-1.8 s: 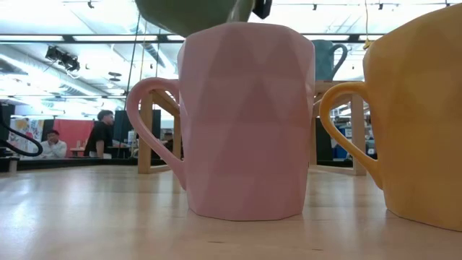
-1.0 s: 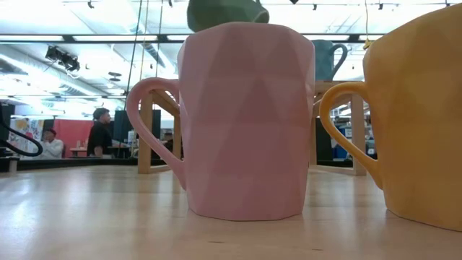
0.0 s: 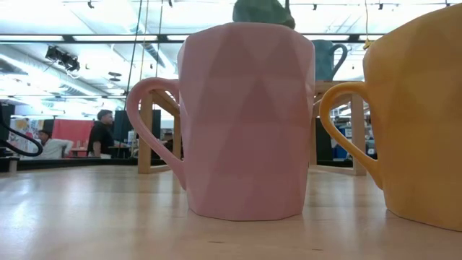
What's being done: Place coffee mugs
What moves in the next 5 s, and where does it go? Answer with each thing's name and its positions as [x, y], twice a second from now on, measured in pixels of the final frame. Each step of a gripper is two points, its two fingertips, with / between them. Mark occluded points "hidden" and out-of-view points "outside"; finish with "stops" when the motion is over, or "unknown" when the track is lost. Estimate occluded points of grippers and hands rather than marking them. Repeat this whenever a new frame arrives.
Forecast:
green faceted mug: [261, 16] [248, 30] [247, 14] [257, 5] [263, 10] [252, 22] [252, 28] [252, 29] [252, 29] [252, 29] [249, 34]
robot's left gripper: outside outside outside outside outside outside [220, 7]/[221, 11] [235, 23]/[236, 24] [239, 24]/[238, 25] [239, 25]/[238, 26] [236, 30]/[235, 31]
robot's right gripper: outside [266, 4]/[271, 5] outside outside outside [276, 0]/[280, 3] [276, 10]/[280, 12] stops

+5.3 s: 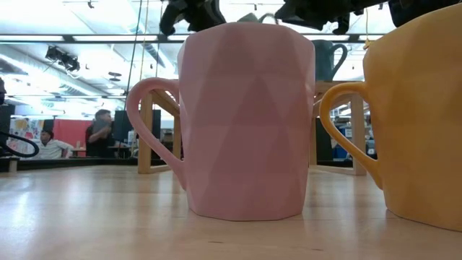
robot's left gripper: [232, 35]/[231, 37] [229, 39]/[228, 40] [229, 39]/[227, 40] [226, 41]/[225, 43] [227, 41]/[225, 42] [226, 41]/[225, 42] [226, 41]/[224, 42] [226, 43]/[224, 44] [224, 44]/[223, 46] [224, 41]/[222, 45] [223, 39]/[220, 47]
robot's right gripper: [274, 11]/[280, 14] outside/[284, 7] outside outside outside/[265, 4] [264, 11]/[265, 18] [261, 15]/[260, 24] [260, 21]/[260, 24] [259, 23]/[260, 27] [257, 21]/[258, 24] [259, 12]/[262, 15]

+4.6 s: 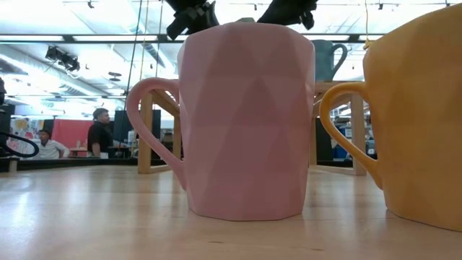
green faceted mug: [244, 41] [248, 30] [258, 32] [263, 41] [267, 46] [271, 51] [274, 55] [275, 58] stops
robot's right gripper: [257, 20]/[259, 22] [261, 10]/[263, 13] [271, 12]/[274, 14] [270, 23]/[274, 25] [272, 32]/[275, 34] [271, 32]/[276, 34] [271, 35]/[276, 38] [271, 38]/[276, 40] [270, 38]/[277, 41] [267, 37]/[276, 41] [265, 34]/[275, 37]

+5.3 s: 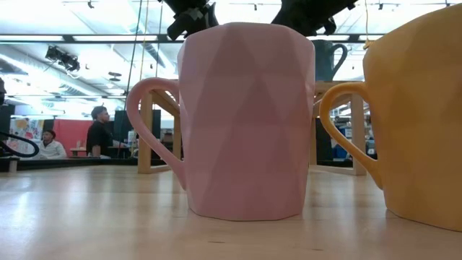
robot's left gripper: [224, 40]/[221, 47] [224, 40]/[221, 47] [224, 40]/[221, 47] [224, 40]/[221, 47] [228, 39]/[226, 43] [220, 32]/[212, 19] [171, 30]/[153, 1] outside outside [127, 60]/[87, 38] [165, 108]/[143, 102]
robot's right gripper: [264, 31]/[274, 34] [263, 29]/[273, 31] [265, 27]/[275, 29] [263, 10]/[272, 12] outside outside outside outside outside stops

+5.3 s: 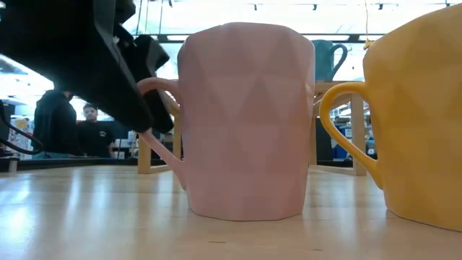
pink faceted mug: [241, 121] [243, 119] [256, 89] [245, 41] [214, 8] [219, 19] [216, 47] [225, 55] stops
robot's left gripper: [168, 129]/[147, 127] [167, 124]/[161, 123] [173, 105]/[168, 102] [169, 44]/[166, 37] outside [192, 4]/[195, 2] [195, 37]/[199, 36] [206, 48]/[210, 47] [207, 51]/[212, 50] [207, 51]/[213, 49] [204, 51]/[216, 48]

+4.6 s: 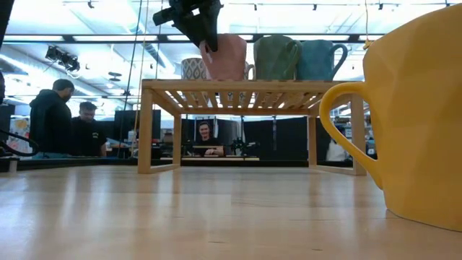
pink faceted mug: [224, 58] [224, 58] [224, 58] [225, 58] [225, 58] [225, 58] [230, 58] [232, 58] stops
robot's left gripper: [206, 51]/[214, 49] [204, 51]/[216, 48] [205, 45]/[217, 42] [210, 38]/[222, 31] [190, 14]/[201, 5] [173, 37]/[184, 34] [208, 42]/[220, 35] [204, 43]/[215, 36] [205, 48]/[217, 42] [223, 48]/[236, 40] [230, 56]/[243, 49]

